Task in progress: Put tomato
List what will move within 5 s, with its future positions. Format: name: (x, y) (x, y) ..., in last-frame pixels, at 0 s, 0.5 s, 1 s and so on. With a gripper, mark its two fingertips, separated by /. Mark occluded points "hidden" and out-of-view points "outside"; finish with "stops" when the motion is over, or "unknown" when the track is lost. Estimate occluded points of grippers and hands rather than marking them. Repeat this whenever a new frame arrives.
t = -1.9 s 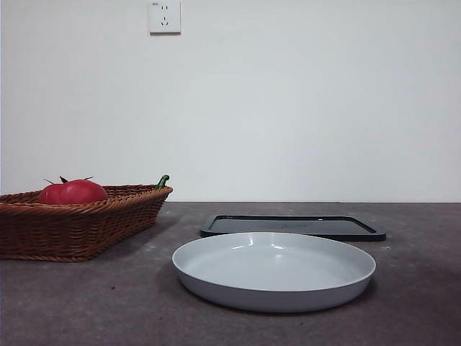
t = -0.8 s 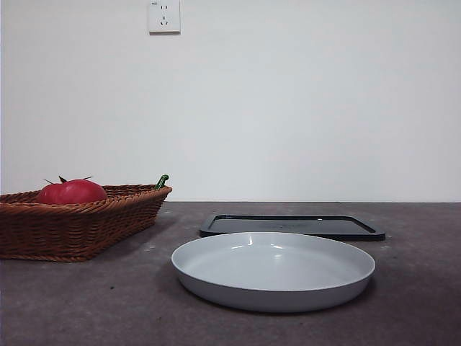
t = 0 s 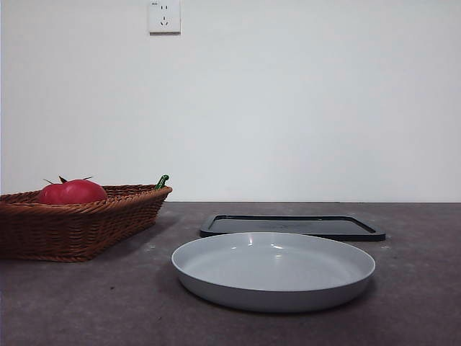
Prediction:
red tomato: (73, 204) (73, 204) (73, 204) (73, 204) (73, 204) (73, 204) (70, 205) (70, 201) (98, 143) (212, 118) (248, 206)
left gripper: outside outside outside outside (22, 118)/(75, 99) (50, 174)/(97, 161) (43, 196)/(99, 191) (44, 193)/(98, 189) (69, 130)/(122, 124) (180, 107)/(237, 90) (224, 183)/(276, 185)

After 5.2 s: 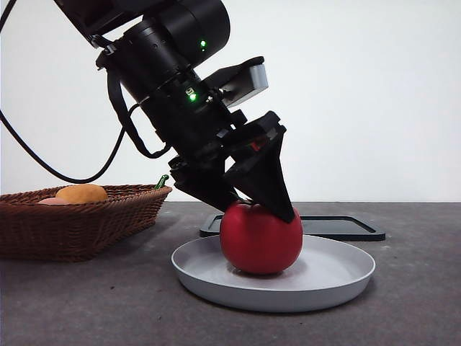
red tomato: (261, 238) (259, 237) (259, 237) (259, 237) (259, 237) (259, 237) (259, 237) (260, 236) (266, 202) (276, 130) (286, 195)
left gripper: (241, 211)/(291, 220) (240, 199)/(297, 195) (149, 83)/(199, 53) (28, 46)/(57, 1) (11, 43)/(32, 0) stops
right gripper: outside outside outside (432, 0)/(456, 21) (411, 0)/(438, 31) (268, 84)/(315, 124) (226, 187)/(286, 200) (220, 232)/(289, 225) (232, 206)/(292, 193) (251, 131)/(298, 129) (263, 196)/(306, 192)

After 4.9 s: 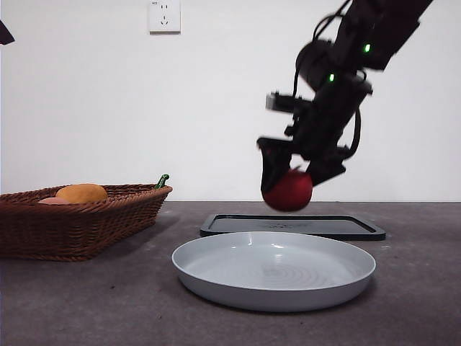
red tomato: (287, 190) (284, 206) stops
right gripper: (264, 192)/(307, 187) (260, 207)/(304, 204) (263, 151)/(307, 157) (302, 9)/(352, 32) outside outside outside outside outside outside outside

